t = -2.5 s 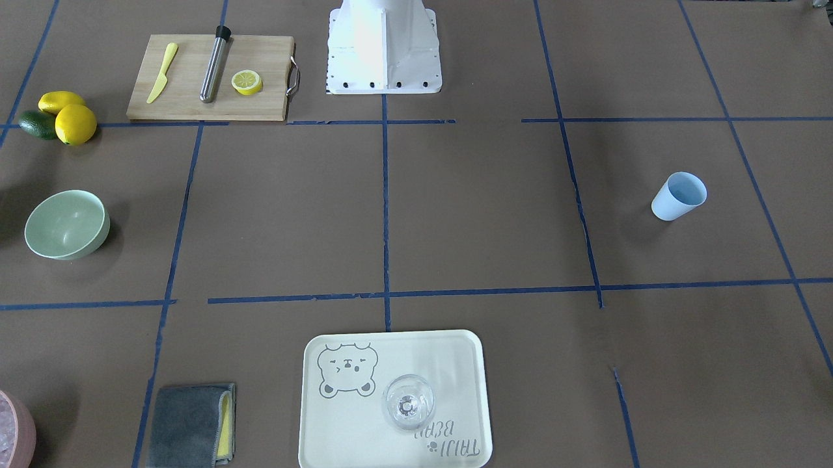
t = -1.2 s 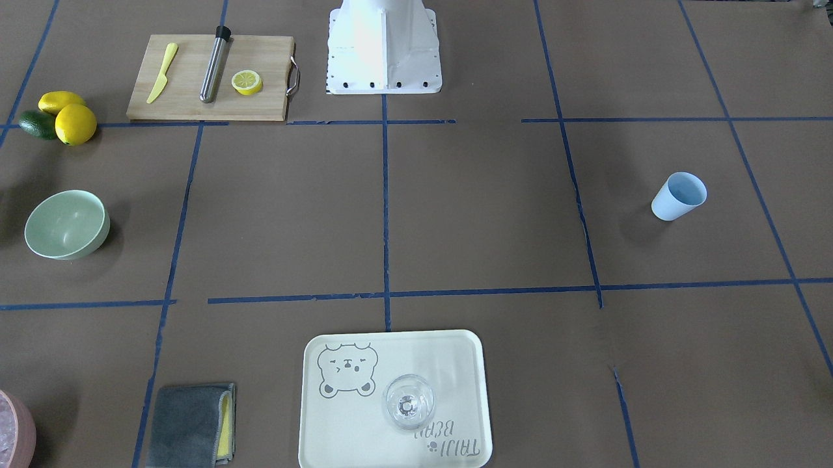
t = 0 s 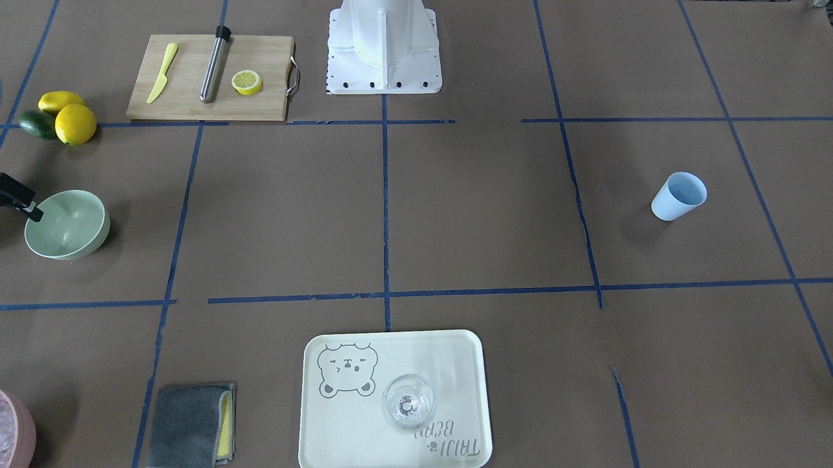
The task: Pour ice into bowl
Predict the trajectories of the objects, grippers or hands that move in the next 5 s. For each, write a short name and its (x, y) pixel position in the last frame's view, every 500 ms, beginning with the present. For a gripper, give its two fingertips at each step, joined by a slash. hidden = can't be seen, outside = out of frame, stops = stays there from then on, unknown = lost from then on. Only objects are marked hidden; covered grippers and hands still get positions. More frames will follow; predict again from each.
green bowl: (66, 224) (66, 224) (68, 222) (73, 218) (121, 211) (180, 204) (233, 197) (255, 194) (277, 190) (287, 188) (288, 188)
robot's left gripper: outside outside outside outside/(804, 177) (801, 178)/(747, 171) (762, 165)/(713, 161) (719, 165)/(676, 165) (704, 170)/(663, 171) (701, 187)/(660, 190) (700, 197)/(659, 202) (688, 206)/(647, 210)
robot's right gripper: (41, 217)/outside (61, 223)/(22, 227) (58, 226)/(43, 227) (60, 221)/(58, 221) (82, 207)/(81, 207) (127, 203)/(125, 203) (218, 198)/(216, 198) (244, 195)/(242, 195) (257, 190)/(255, 189) (263, 187)/(261, 187) (264, 187)/(262, 187)

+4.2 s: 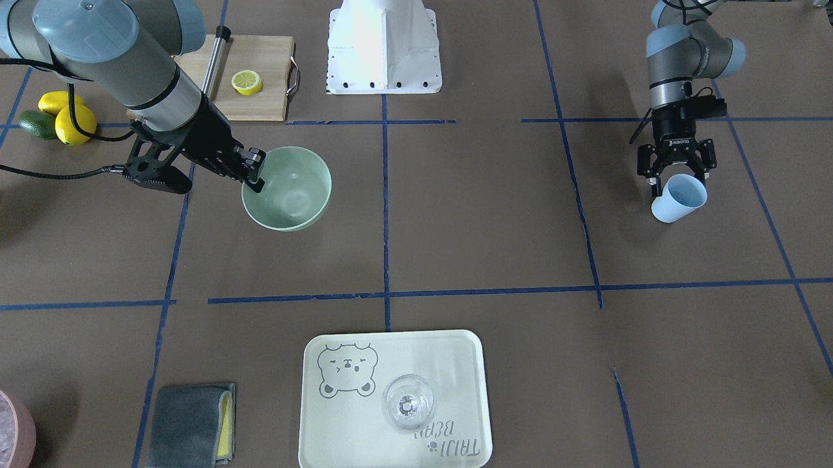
green bowl: (286, 189) (288, 188) (289, 188) (296, 187) (365, 187) (434, 187) (460, 194) (472, 203) stops
light blue cup: (678, 198) (679, 199) (680, 200) (682, 202) (697, 202) (711, 203) (705, 202) (692, 200) (631, 193) (583, 184) (544, 174)
clear ice cubes: hidden hidden hidden hidden hidden hidden hidden (693, 201) (631, 197) hidden hidden
robot's left gripper: (700, 193)/(659, 197) (697, 200)/(656, 205) (685, 207)/(645, 212) (690, 212)/(660, 216) (712, 213)/(678, 216) (727, 214)/(690, 218) (725, 215)/(685, 218) (712, 214)/(671, 217) (656, 211)/(617, 214) (588, 189)/(556, 195) (536, 175)/(515, 182)
robot's right gripper: (261, 188)/(259, 188) (263, 187)/(261, 187) (264, 187)/(262, 186) (265, 186)/(263, 186) (317, 176)/(315, 176) (400, 183)/(398, 183) (442, 201)/(439, 201) (462, 197)/(439, 196) (424, 188)/(376, 188) (352, 184)/(304, 187) (337, 182)/(290, 186)

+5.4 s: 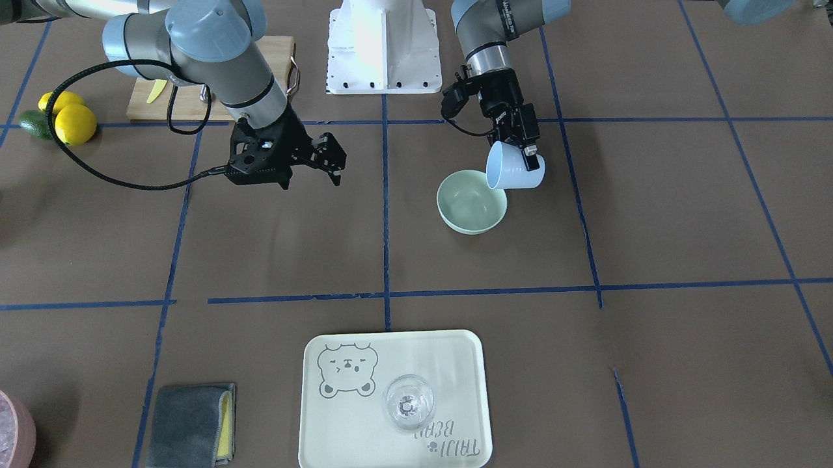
light blue cup: (514, 166) (514, 166) (513, 166) (514, 165) (529, 161) (544, 158) (564, 155) (611, 159) (635, 160) (658, 163) (680, 170)
robot's left gripper: (533, 170)/(521, 179) (531, 170)/(529, 177) (529, 170)/(535, 176) (517, 168)/(527, 172) (519, 166)/(525, 173) (529, 159)/(525, 169) (581, 161)/(564, 171) (637, 170)/(613, 177) (665, 172)/(635, 177) (669, 177)/(633, 177) (688, 181)/(653, 179)
robot's right gripper: (337, 182)/(291, 186) (338, 182)/(291, 186) (339, 182)/(292, 186) (339, 182)/(292, 185) (341, 181)/(294, 185) (342, 180)/(295, 184) (344, 179)/(298, 183) (349, 176)/(302, 180) (352, 175)/(305, 179) (353, 175)/(306, 180) (375, 175)/(329, 179)

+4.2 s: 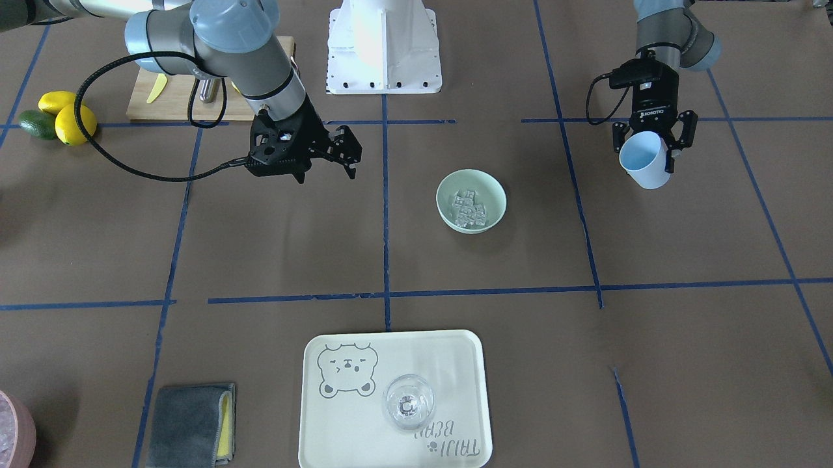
green bowl: (471, 202) (471, 202) (471, 202) (471, 202) (471, 202) (471, 202) (475, 199) (483, 194) (474, 192) (442, 193) (410, 194)
light blue cup: (646, 160) (667, 166) (689, 172) (709, 178) (710, 179) (711, 180) (711, 182) (710, 184) (708, 188) (705, 194) (702, 199)
clear ice cubes: (469, 208) (469, 208) (469, 208) (469, 208) (469, 208) (469, 208) (472, 206) (480, 201) (471, 200) (442, 201) (412, 202)
robot's left gripper: (666, 173)/(632, 176) (672, 179)/(636, 178) (708, 184)/(673, 184) (719, 192)/(686, 192) (720, 194)/(687, 194) (720, 194)/(688, 194) (721, 194)/(688, 194) (717, 198)/(686, 198) (713, 209)/(683, 210) stops
robot's right gripper: (352, 175)/(306, 180) (356, 174)/(309, 179) (397, 179)/(351, 183) (434, 185)/(389, 187) (458, 196)/(414, 198) (454, 202)/(418, 204) (443, 203)/(441, 203) (454, 198)/(452, 198) (423, 199)/(421, 199) (379, 198)/(377, 198) (367, 200)/(365, 200)

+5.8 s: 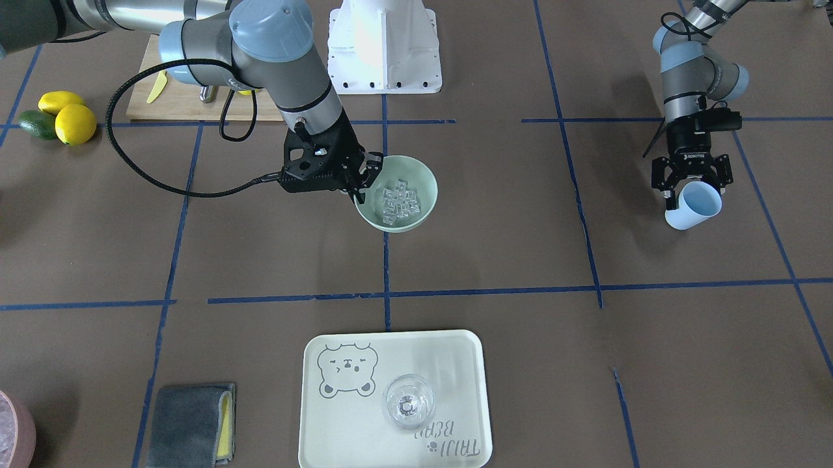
green bowl: (396, 194) (380, 187) (365, 180) (287, 182) (207, 185) (129, 188) (101, 195) (82, 200) stops
clear ice cubes: (398, 203) (384, 196) (370, 189) (294, 190) (216, 191) (141, 193) (114, 200) (95, 205) stops
robot's left gripper: (716, 208)/(673, 210) (728, 193)/(683, 194) (763, 189)/(710, 190) (784, 185)/(720, 189) (811, 199)/(737, 201) outside/(757, 211) outside/(757, 214) outside/(774, 218) outside/(819, 217) outside outside
robot's right gripper: (361, 200)/(359, 200) (344, 192)/(342, 192) (312, 181)/(310, 181) (240, 177)/(238, 177) (141, 189)/(139, 189) (83, 200)/(81, 201) (55, 205)/(52, 206) (41, 200)/(1, 207) outside outside outside

